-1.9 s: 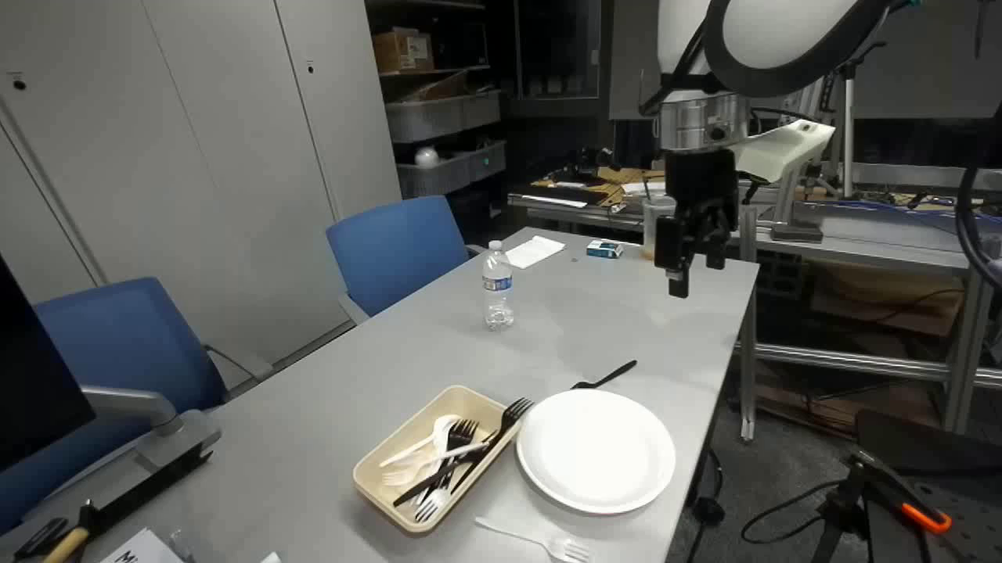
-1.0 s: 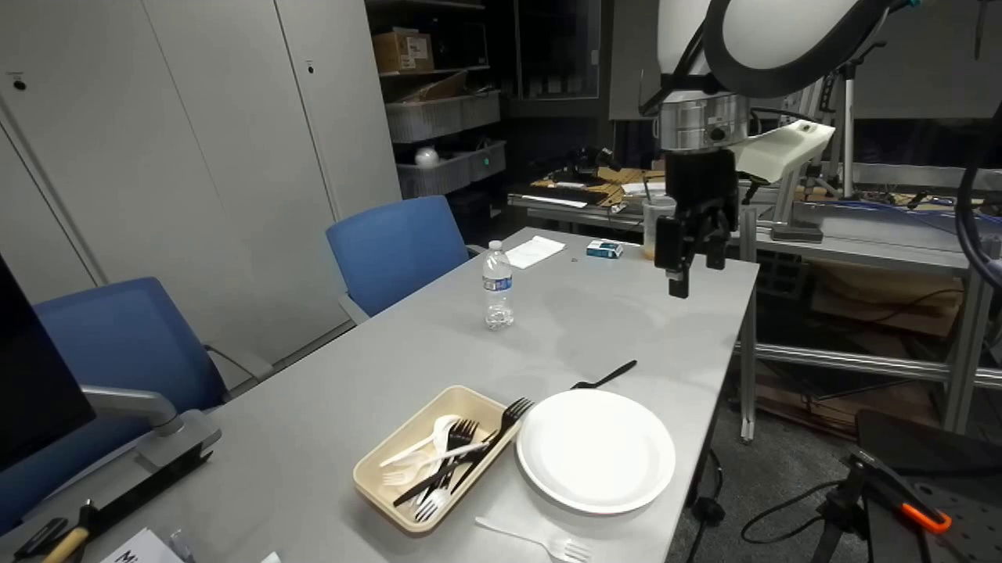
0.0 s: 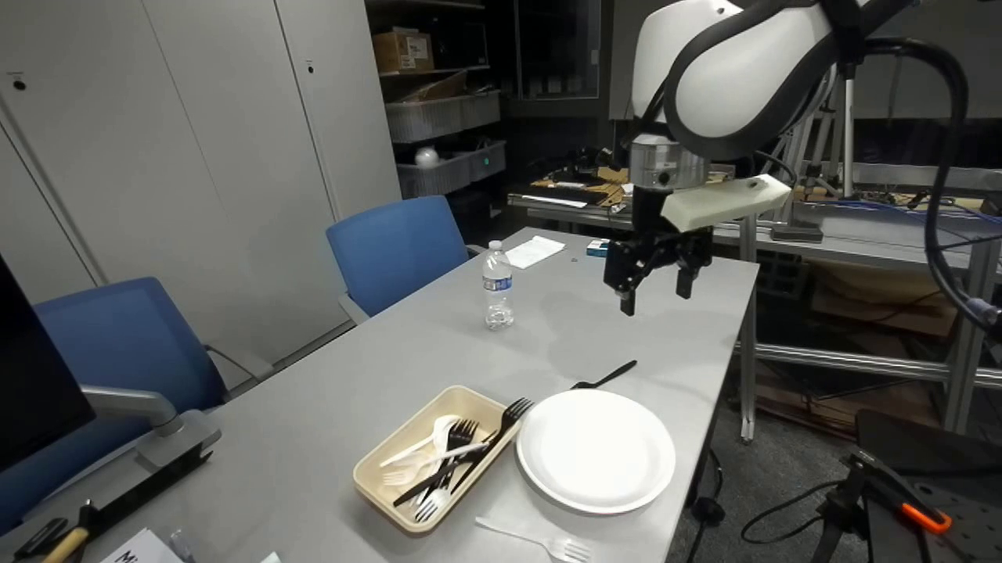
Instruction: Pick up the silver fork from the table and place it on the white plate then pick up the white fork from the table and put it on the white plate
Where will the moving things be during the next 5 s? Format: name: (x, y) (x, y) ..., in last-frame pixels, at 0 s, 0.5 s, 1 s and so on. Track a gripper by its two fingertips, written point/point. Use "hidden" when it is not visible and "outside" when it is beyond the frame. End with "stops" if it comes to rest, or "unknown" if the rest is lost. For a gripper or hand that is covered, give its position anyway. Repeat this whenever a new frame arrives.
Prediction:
white round plate: (596, 450) (596, 450) (596, 450) (596, 450) (596, 450) (596, 450) (596, 450) (596, 450) (596, 450) (618, 457) (624, 458)
gripper: (682, 295)/(631, 311) (672, 312)/(616, 319) (672, 314)/(616, 319) (674, 335)/(618, 337) (656, 357)/(601, 355) (646, 371)/(594, 364) (647, 376)/(597, 366) (645, 379)/(597, 369) (635, 378)/(602, 369) (618, 375)/(611, 373) (611, 371)/(605, 369)

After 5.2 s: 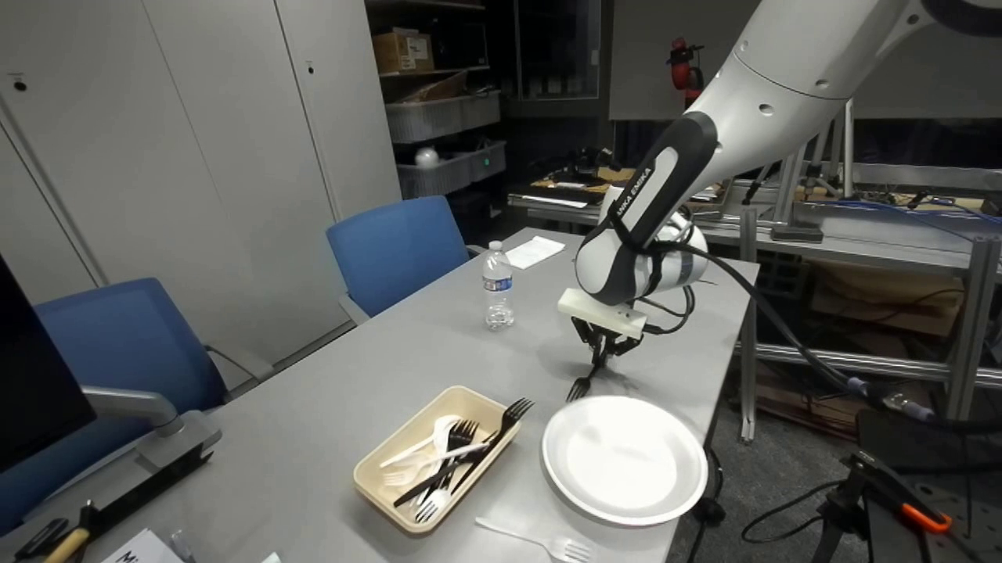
dark silver fork: (589, 377) (576, 377) (566, 376) (562, 374) (562, 374) (570, 336) (591, 357) (607, 385) (605, 416) stops
gripper: (603, 364)/(598, 362) (592, 361)/(587, 359) (581, 359)/(575, 356) (577, 358)/(571, 356) (577, 357)/(572, 354) (584, 322)/(579, 319) (604, 344)/(598, 341) (618, 369)/(611, 367) (615, 398)/(608, 396) (626, 400)/(592, 389) (628, 384)/(576, 367)

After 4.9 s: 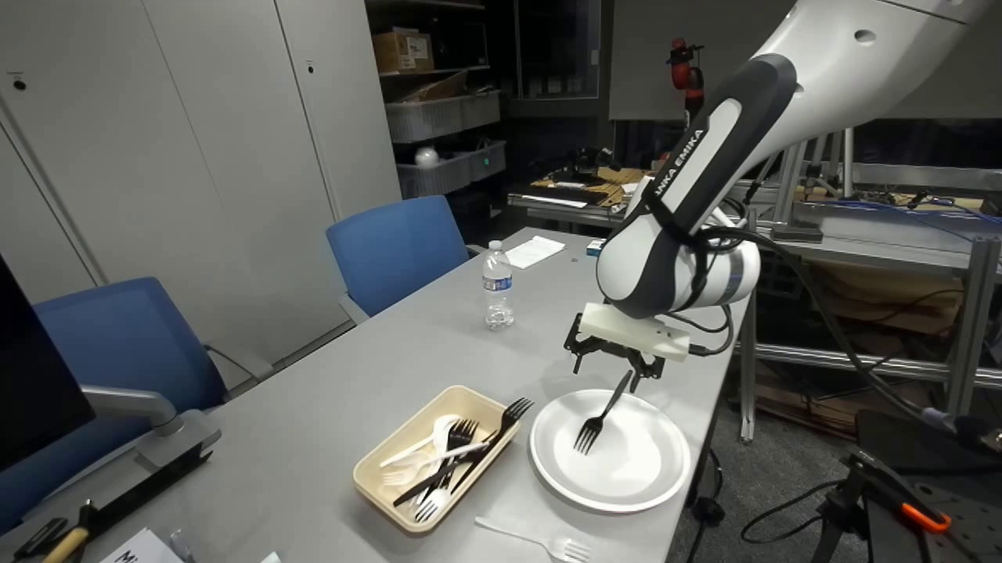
gripper: (630, 389)/(579, 372) (620, 379)/(567, 362) (612, 396)/(552, 389) (594, 394)/(537, 404) (587, 396)/(532, 411) (588, 395)/(542, 422) (548, 429)/(514, 482) (525, 471)/(506, 539) (523, 489)/(508, 557) (526, 504)/outside (525, 500)/(516, 561)

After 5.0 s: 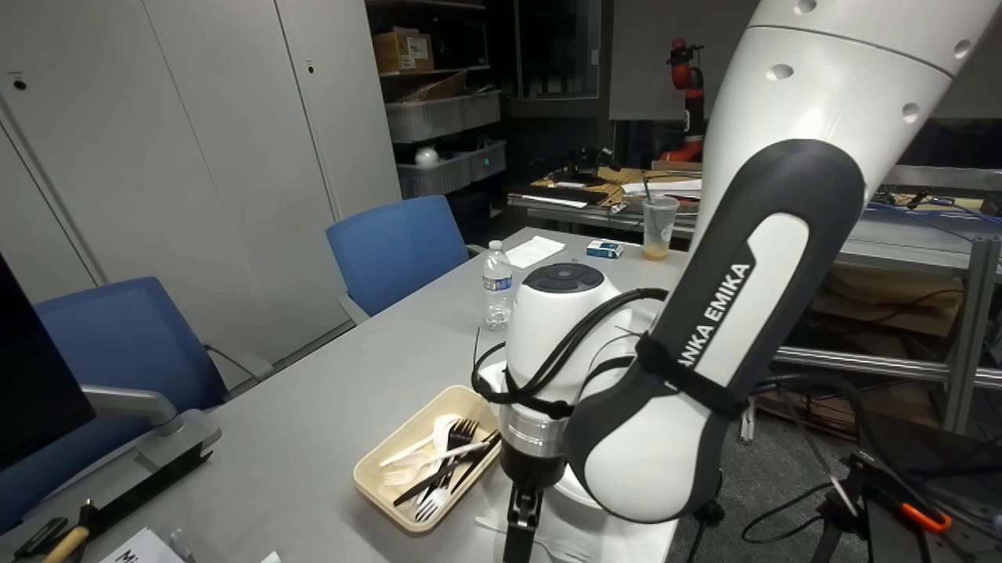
white plastic fork: (537, 541) (537, 540) (539, 530) (534, 507) (534, 482) (556, 450) (571, 435) (567, 437) stops
beige tray of cutlery: (437, 458) (437, 458) (437, 458) (436, 455) (438, 450) (455, 439) stops
gripper: (525, 500)/(516, 561) (527, 507)/(519, 553) (515, 522)/(514, 529) (511, 519)/(510, 523) (508, 468)/(506, 471) (538, 438)/(537, 440) (564, 427)/(562, 429) (572, 414)/(557, 430) (577, 395)/(546, 425) (577, 372)/(544, 401) (592, 351)/(557, 377)

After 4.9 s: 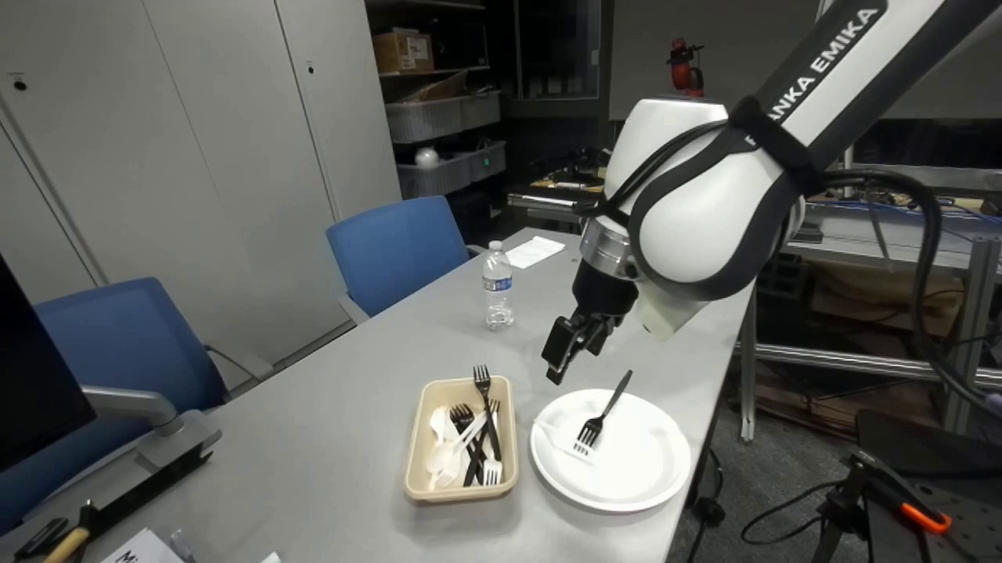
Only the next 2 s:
gripper: (590, 352)/(555, 379) (609, 346)/(573, 370) (618, 345)/(583, 369) stops

